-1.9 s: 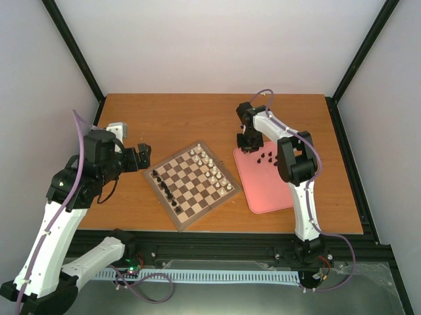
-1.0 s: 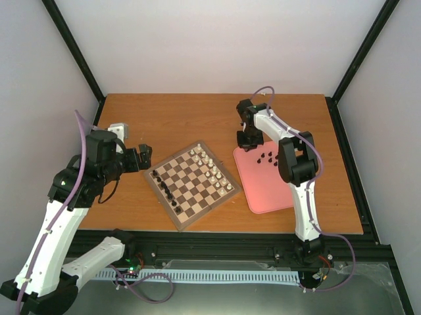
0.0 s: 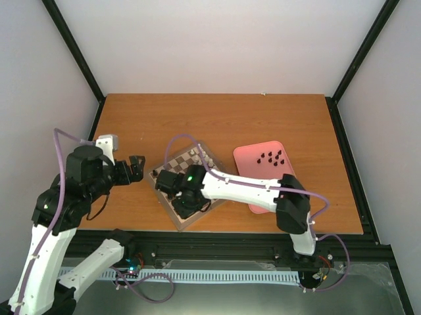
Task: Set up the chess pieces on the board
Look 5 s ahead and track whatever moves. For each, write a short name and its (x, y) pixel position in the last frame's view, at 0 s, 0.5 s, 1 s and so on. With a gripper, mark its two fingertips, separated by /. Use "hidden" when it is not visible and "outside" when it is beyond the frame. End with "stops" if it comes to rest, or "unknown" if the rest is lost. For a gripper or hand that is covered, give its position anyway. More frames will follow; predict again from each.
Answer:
robot's left gripper: (117, 161)/(144, 158) (114, 165)/(142, 162) (114, 165)/(142, 162) (114, 165)/(142, 162) (114, 165)/(142, 162) (114, 165)/(142, 162) (115, 165)/(142, 163) (121, 162)/(149, 159) (129, 157)/(156, 154) (131, 154)/(158, 152) (132, 154)/(158, 151)
robot's right gripper: (188, 210)/(190, 209) (182, 216)/(183, 215) (181, 217)/(182, 216) (183, 217)/(184, 216) (182, 218)/(185, 216) (179, 220)/(187, 215) (183, 188)/(197, 182) (248, 151)/(259, 151) (253, 158)/(261, 159) (256, 160)/(263, 161) (257, 161)/(261, 161)

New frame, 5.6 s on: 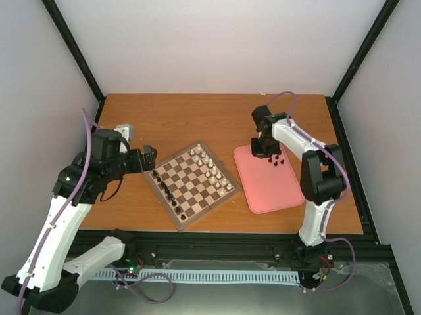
robot's left gripper: (129, 155)/(156, 152) (124, 158)/(151, 155) (120, 161)/(147, 159) (119, 163)/(146, 160) (119, 163)/(146, 160) (119, 163)/(146, 160) (118, 163)/(146, 160) (118, 163)/(146, 160) (117, 162)/(145, 159) (115, 153)/(144, 148) (120, 145)/(149, 140)
robot's right gripper: (260, 157)/(261, 157) (192, 151)/(193, 150) (167, 170)/(168, 169) (163, 171)/(164, 171) (162, 170)/(163, 170) (161, 171)/(163, 170) (160, 171)/(164, 170) (159, 169)/(165, 167) (164, 161)/(172, 159) (171, 162)/(177, 159) (171, 170)/(172, 170)

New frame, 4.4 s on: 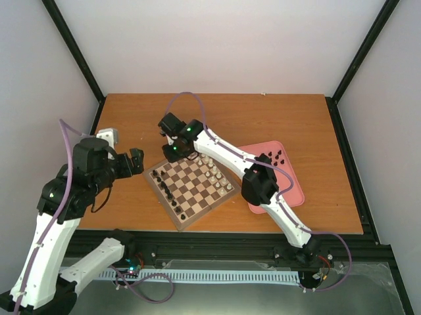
robot's left gripper: (114, 157)/(143, 152) (120, 147)/(148, 141) (117, 142)/(146, 136) (115, 141)/(144, 135) (115, 141)/(144, 134) (115, 141)/(144, 134) (115, 140)/(144, 134) (116, 139)/(145, 133) stops
robot's right gripper: (169, 159)/(175, 157) (171, 169)/(174, 167) (170, 181)/(170, 181) (167, 178)/(168, 178) (169, 180)/(169, 180) (166, 180)/(167, 180) (164, 177)/(164, 177) (163, 174)/(163, 174) (165, 173)/(166, 173) (174, 160)/(178, 159) (230, 125)/(241, 125)

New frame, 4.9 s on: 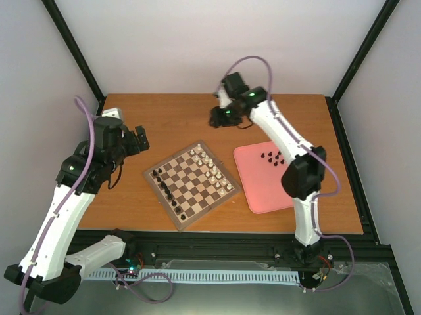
black pawn: (262, 155) (262, 155) (262, 155) (262, 155) (263, 154) hidden hidden hidden (170, 175) (167, 175) (166, 176)
robot's left gripper: (115, 138)/(144, 130) (117, 138)/(145, 131) (118, 138)/(146, 131) (119, 139)/(147, 131) (120, 139)/(148, 131) (121, 139)/(149, 132) (120, 141)/(148, 134) (114, 143)/(141, 136) (113, 145)/(141, 138) stops
robot's right gripper: (210, 125)/(221, 124) (256, 156)/(268, 155) (259, 154)/(268, 154) (261, 156)/(266, 156) (263, 155)/(264, 155) (260, 149)/(261, 149) (203, 155)/(204, 154) (177, 172)/(179, 172) (170, 177)/(171, 177) (166, 176)/(167, 176) (165, 178)/(166, 177)

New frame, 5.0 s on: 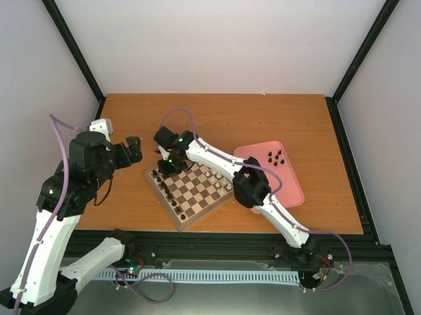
robot's left gripper: (111, 146)/(139, 139) (110, 146)/(139, 140) (110, 146)/(139, 140) (111, 146)/(140, 139) (112, 146)/(141, 139) (112, 146)/(141, 139) (112, 146)/(141, 139) (114, 145)/(143, 139) (119, 143)/(148, 137) (123, 140)/(151, 134) (125, 139)/(153, 133)
robot's right gripper: (165, 178)/(166, 177) (163, 177)/(166, 176) (163, 177)/(167, 176) (164, 176)/(168, 174) (163, 175)/(166, 174) (162, 175)/(167, 173) (164, 164)/(171, 161) (229, 134)/(239, 134) (262, 153)/(272, 154) (266, 152)/(276, 152) (269, 153)/(274, 153)

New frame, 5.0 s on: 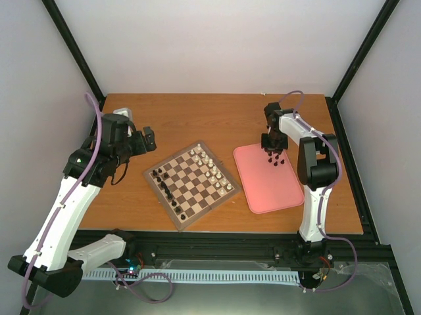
black pawn: (270, 154) (270, 154) hidden hidden (170, 180) stops
robot's left gripper: (125, 139)/(153, 133) (125, 139)/(153, 133) (124, 140)/(152, 133) (122, 145)/(149, 139) (121, 148)/(148, 141) (121, 148)/(148, 142) (121, 149)/(148, 143) (121, 150)/(148, 143) (121, 149)/(149, 143) (121, 149)/(149, 144) (129, 144)/(157, 140)
robot's right gripper: (269, 153)/(273, 153) (271, 153)/(272, 153) (245, 141)/(246, 141) (180, 164)/(181, 164) (170, 180)/(171, 180) (169, 180)/(170, 180) (169, 182)/(170, 181) (168, 182)/(172, 181) (167, 182)/(173, 179) (167, 159)/(175, 156) (232, 140)/(243, 139)

